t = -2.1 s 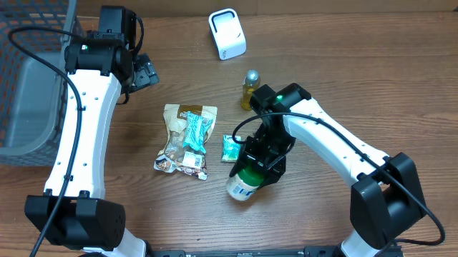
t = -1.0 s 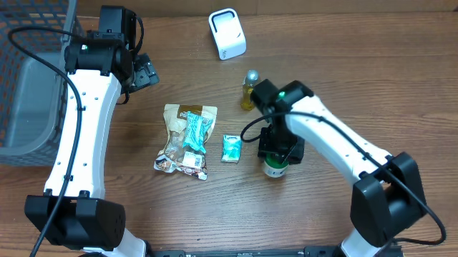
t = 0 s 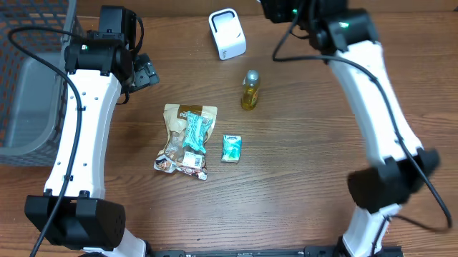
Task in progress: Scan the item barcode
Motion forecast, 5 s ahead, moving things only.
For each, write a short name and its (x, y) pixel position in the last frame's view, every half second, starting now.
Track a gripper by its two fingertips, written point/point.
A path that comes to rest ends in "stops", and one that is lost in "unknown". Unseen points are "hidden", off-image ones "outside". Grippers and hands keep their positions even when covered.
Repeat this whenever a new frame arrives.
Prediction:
white jar with green lid: (269, 1) (240, 4) (227, 6) (225, 8) hidden hidden (373, 108) stops
robot's right gripper: outside (237, 13)/(253, 4) (225, 8)/outside (229, 9)/outside (346, 19)/(366, 22) (366, 95)/(382, 104) (361, 101)/(389, 116) (361, 72)/(395, 86) (252, 54)/(286, 57) (241, 76)/(269, 79) (246, 87)/(264, 90)

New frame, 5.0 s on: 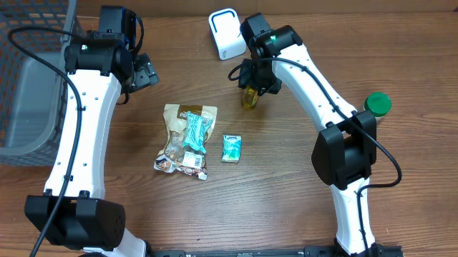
bottle of yellow liquid: (250, 91) (253, 91) (253, 91) (253, 91) (253, 92) (263, 92) (272, 92) (275, 89) (272, 104) (276, 132) (277, 135)
robot's right gripper: (246, 87)/(264, 90) (249, 88)/(262, 89) (249, 88)/(262, 89) (247, 89)/(264, 91) (249, 90)/(263, 91) (252, 90)/(263, 92) (278, 83)/(288, 85) (283, 80)/(289, 82) (288, 103)/(294, 102) (289, 130)/(295, 128) (289, 130)/(295, 128)

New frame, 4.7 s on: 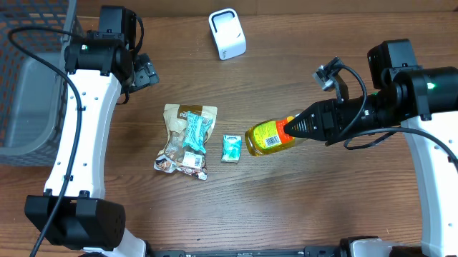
bottle of yellow liquid: (277, 135) (277, 135) (277, 135) (277, 135) (278, 129) (277, 120) (276, 91) (250, 31) (233, 12) stops
robot's right gripper: (289, 130)/(295, 128) (289, 130)/(295, 128) (289, 130)/(295, 128) (290, 129)/(295, 128) (289, 126)/(294, 125) (287, 116)/(295, 115) (280, 88)/(290, 87) (253, 33)/(264, 27) (222, 17)/(228, 9) (223, 15)/(229, 7) (224, 21)/(230, 14)

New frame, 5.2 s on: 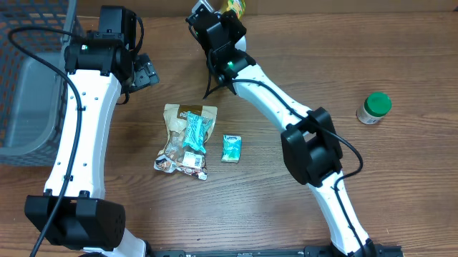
white jar with green lid: (374, 109) (374, 109) (374, 109) (375, 111) (383, 121) stops
bottle of yellow liquid: (232, 11) hidden (354, 53) (355, 77) (368, 100) (366, 96) (364, 93) (361, 89) stops
robot's right gripper: (228, 22)/(234, 16) (299, 18)/(312, 14) (360, 47)/(372, 47) (357, 71)/(367, 72) (366, 92)/(377, 93) (362, 76)/(373, 78) (361, 78)/(371, 80) (348, 80)/(381, 88) (352, 71)/(387, 80) (311, 64)/(345, 73) (271, 82)/(292, 85)

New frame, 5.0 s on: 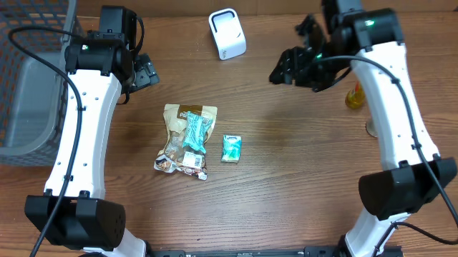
robot's right gripper: (271, 82)/(292, 85) (245, 105)/(275, 109) (250, 113)/(271, 117) (245, 112)/(275, 118) (245, 112)/(275, 118) (245, 112)/(275, 118) (245, 112)/(275, 118) (245, 110)/(274, 115) (246, 109)/(270, 113) (236, 143)/(249, 146) (234, 148)/(242, 151)

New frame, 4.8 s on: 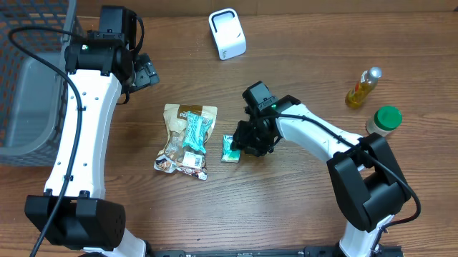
small teal tissue pack: (231, 148) (230, 150) (230, 151) (229, 151) (236, 145) (252, 141) (259, 146) (261, 151) stops
robot's right gripper: (233, 149)/(244, 152) (235, 150)/(242, 151) (230, 152)/(238, 154) (230, 151)/(238, 153) (237, 155)/(237, 155) (260, 142)/(260, 142) (268, 152)/(268, 152) stops

